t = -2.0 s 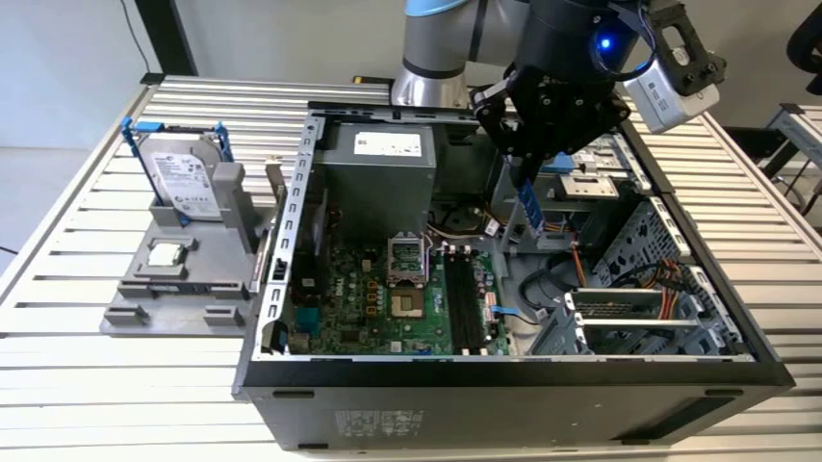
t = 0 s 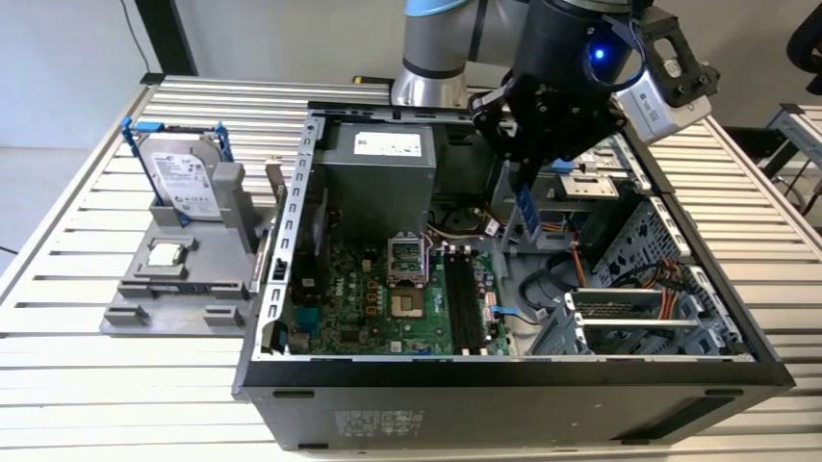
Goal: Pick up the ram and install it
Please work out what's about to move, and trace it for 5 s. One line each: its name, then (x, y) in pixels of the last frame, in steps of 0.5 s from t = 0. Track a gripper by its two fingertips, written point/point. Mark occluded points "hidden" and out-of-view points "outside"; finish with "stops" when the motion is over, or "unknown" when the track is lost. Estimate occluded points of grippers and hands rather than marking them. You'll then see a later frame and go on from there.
blue RAM stick: (520, 193) (520, 194) (519, 195) (519, 196) (519, 198) (518, 199) (518, 201) (518, 202) (517, 204) stops
gripper: (518, 184)/(518, 184) (518, 185)/(518, 185) (518, 187)/(518, 187) (517, 188)/(517, 188) (517, 189)/(517, 189) (516, 191)/(516, 191) (516, 193)/(516, 193) (515, 194)/(515, 194) (514, 196)/(514, 196) stops

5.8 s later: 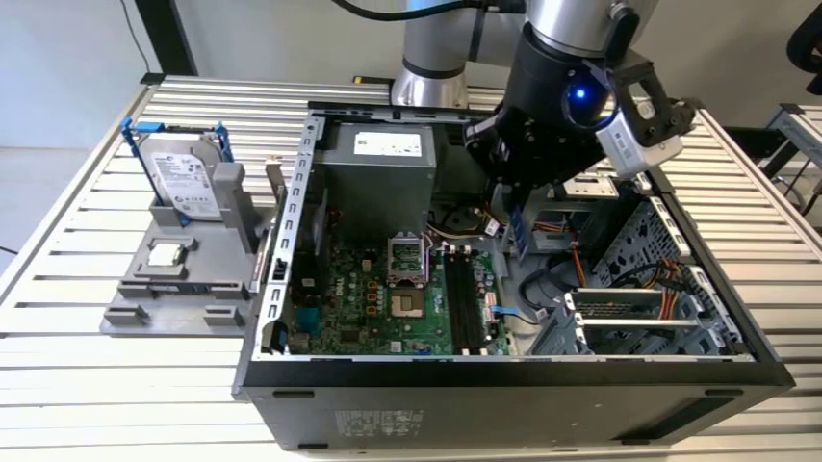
blue RAM stick: (515, 212) (515, 213) (515, 215) (515, 218) (514, 221) (513, 225) (512, 228) (512, 232) (508, 237) (503, 244) (499, 250)
gripper: (511, 204)/(511, 204) (512, 206)/(512, 206) (513, 208)/(513, 208) (513, 210)/(513, 210) (512, 211)/(512, 211) (511, 213)/(511, 213) (509, 220)/(509, 220) (508, 224)/(508, 224) (507, 230)/(507, 230) (504, 236)/(504, 236) (496, 241)/(496, 241)

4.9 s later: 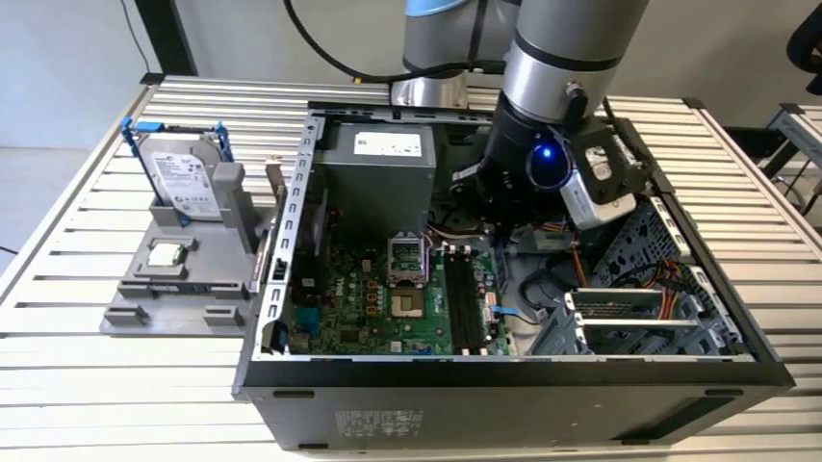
blue RAM stick: (500, 249) (497, 255) (494, 260) (491, 266) (488, 271) (486, 275) (484, 278) (482, 282) (481, 287) (480, 293) (480, 296)
gripper: (498, 240)/(498, 240) (490, 245)/(490, 245) (487, 250)/(487, 250) (486, 255)/(486, 255) (484, 259)/(484, 259) (483, 261)/(483, 261) (483, 265)/(483, 265) (481, 269)/(481, 269) (480, 274)/(480, 274) (478, 279)/(478, 279) (479, 283)/(479, 283)

